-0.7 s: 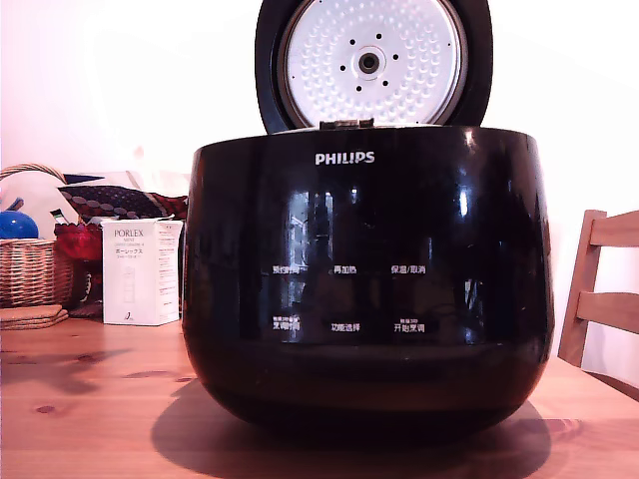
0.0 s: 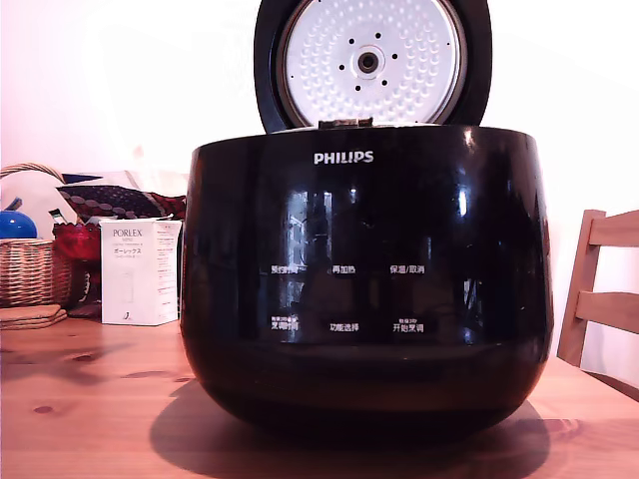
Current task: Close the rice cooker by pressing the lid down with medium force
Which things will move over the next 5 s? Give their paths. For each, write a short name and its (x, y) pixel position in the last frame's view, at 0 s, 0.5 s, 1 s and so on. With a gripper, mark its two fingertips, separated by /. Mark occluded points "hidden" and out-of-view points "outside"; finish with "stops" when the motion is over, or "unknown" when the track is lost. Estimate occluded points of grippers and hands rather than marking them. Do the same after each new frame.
black rice cooker lid: (372, 62) (372, 62) (372, 62) (372, 62) (372, 62) (370, 58) (367, 57) (364, 59) (364, 62) (365, 67) (366, 76)
black robot gripper: outside outside outside (318, 52)/(326, 48) (323, 62)/(331, 58) (319, 79)/(327, 75) (316, 85)/(324, 81) (315, 87)/(323, 83) (314, 82)/(322, 78) (310, 80)/(318, 76) (299, 81)/(308, 78)

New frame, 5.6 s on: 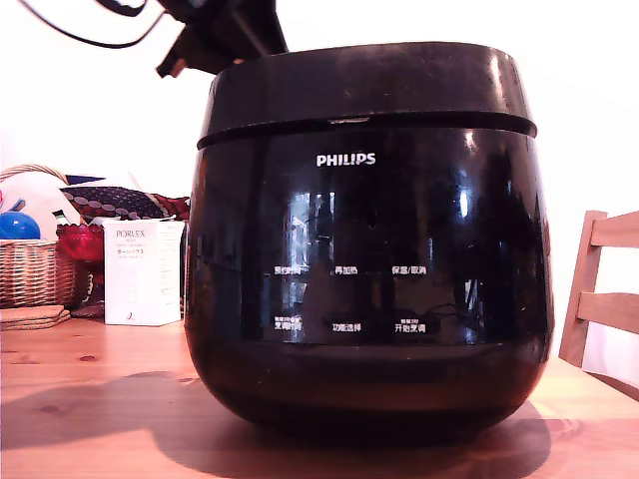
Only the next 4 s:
black robot gripper: (286, 83)/(295, 80) (278, 82)/(287, 79) (275, 78)/(284, 76) (290, 68)/(297, 65) (289, 66)/(295, 61) (292, 64)/(298, 59) (223, 53)/(229, 49) (137, 40)/(143, 36) (85, 32)/(91, 28)

